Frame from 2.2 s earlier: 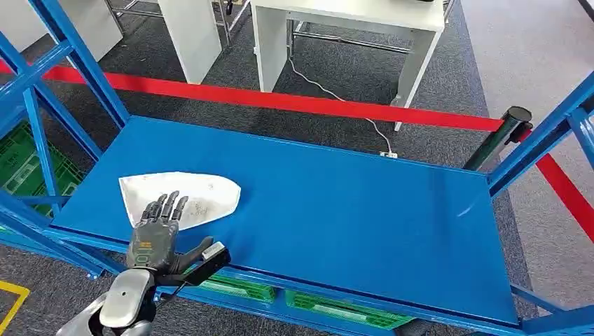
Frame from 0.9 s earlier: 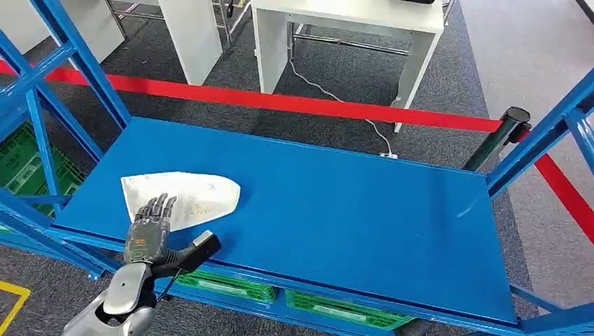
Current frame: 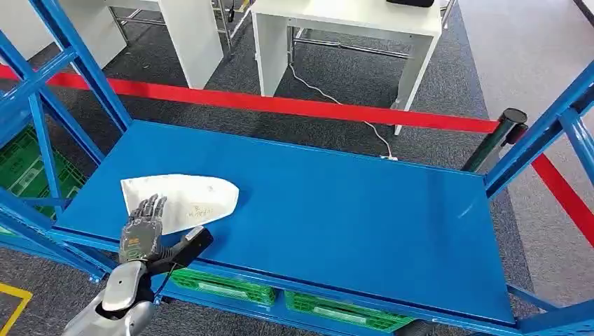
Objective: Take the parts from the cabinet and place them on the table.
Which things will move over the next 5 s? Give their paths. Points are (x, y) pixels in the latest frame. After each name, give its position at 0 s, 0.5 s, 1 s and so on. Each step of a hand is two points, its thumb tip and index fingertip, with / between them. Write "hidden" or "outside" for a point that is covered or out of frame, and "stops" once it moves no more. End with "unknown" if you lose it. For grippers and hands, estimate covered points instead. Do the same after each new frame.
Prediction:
white curved plastic cover: (177, 202) (169, 202) (161, 198) (183, 189) (243, 193) (280, 225) (268, 239) stops
left robot hand: (177, 247)/(165, 198) (175, 237)/(165, 218) (170, 231)/(162, 224) (181, 220)/(175, 215) (201, 202)/(196, 199) (198, 190)/(192, 187) (209, 192)/(194, 170) (240, 210)/(207, 148) (245, 227)/(223, 163) (246, 249)/(235, 186) (241, 273)/(236, 215)

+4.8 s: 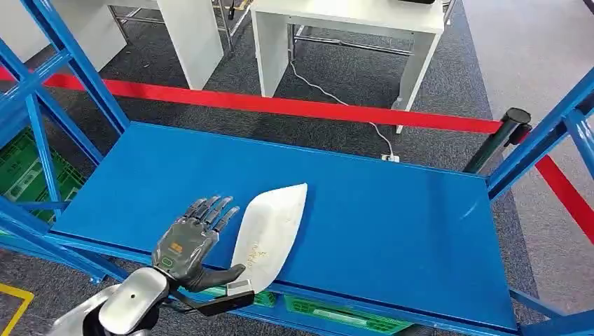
left robot hand: (243, 266)/(238, 208) (237, 283)/(234, 226) (228, 309)/(226, 254) (222, 319)/(221, 265) (221, 319)/(220, 264) (222, 304)/(216, 248) (224, 280)/(212, 222) (238, 282)/(227, 223) (255, 290)/(247, 230) (265, 288)/(254, 231) (273, 287)/(262, 231)

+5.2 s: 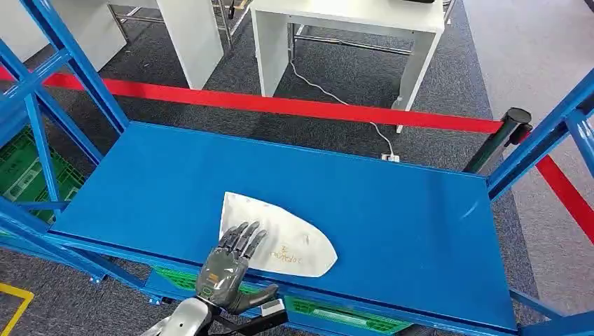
white curved plastic cover: (273, 238) (273, 238) (273, 238) (273, 238) (273, 238) (273, 236) (265, 228) (257, 219) (251, 211) (254, 185) (237, 155)
left robot hand: (277, 287)/(265, 231) (278, 286)/(268, 230) (279, 285)/(271, 229) (279, 283)/(274, 227) (275, 275)/(274, 222) (270, 269)/(274, 226) (266, 259)/(270, 243) (261, 247)/(264, 237) (255, 236)/(257, 225) (248, 211)/(240, 202) (225, 194)/(212, 186)

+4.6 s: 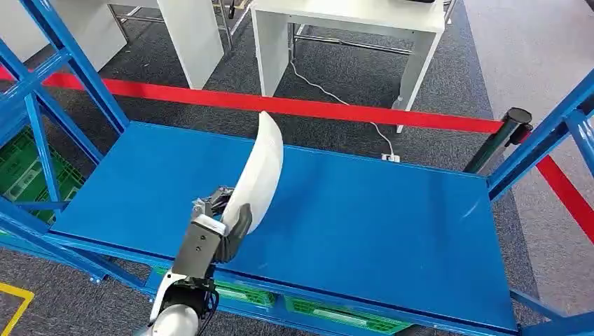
white curved plastic cover: (255, 179) (232, 149) (191, 123) (188, 123) (195, 126) (200, 130) (201, 133) (202, 136) stops
left robot hand: (247, 205)/(236, 197) (220, 191)/(206, 184) (185, 193)/(168, 183) (181, 196)/(165, 185) (185, 199)/(168, 188) (188, 200)/(172, 189) (189, 202)/(173, 190) stops

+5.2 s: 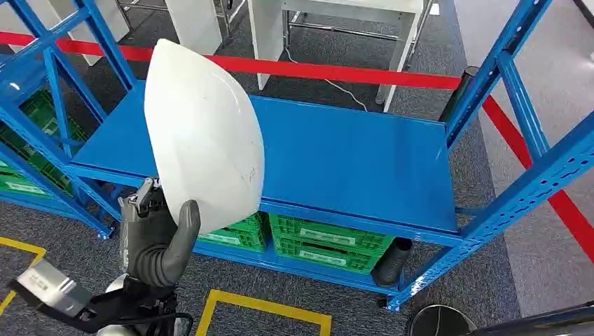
white curved plastic cover: (204, 138) (213, 148) (213, 160) (214, 167) (217, 173) (213, 171) (204, 167) (195, 162) (183, 156) (180, 151) (179, 151)
left robot hand: (190, 201)/(175, 191) (197, 206)/(182, 195) (197, 212)/(182, 202) (198, 218)/(183, 209) (201, 221)/(187, 211) (198, 219)/(184, 209) (192, 215)/(177, 206) (186, 212)/(170, 202) (174, 209)/(158, 199) (171, 204)/(155, 196) (170, 204)/(154, 195)

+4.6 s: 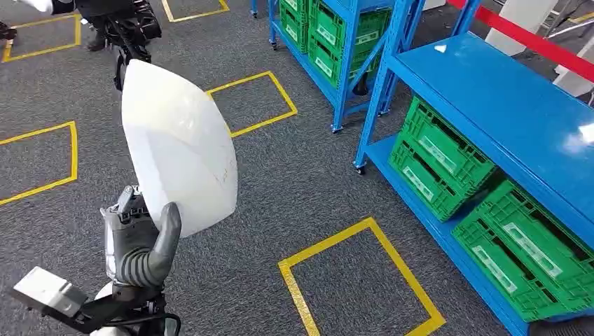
white curved plastic cover: (180, 150) (179, 151) (177, 152) (178, 152) (178, 150) (175, 152) (173, 155) (172, 159) (174, 158) (168, 162) (172, 164)
left robot hand: (171, 203)/(155, 195) (170, 204)/(154, 196) (169, 205)/(154, 196) (170, 205)/(154, 196) (169, 203)/(154, 194) (168, 204)/(153, 195) (168, 205)/(152, 197) (164, 207)/(149, 199) (165, 205)/(149, 197) (160, 210)/(144, 202) (164, 209)/(148, 202)

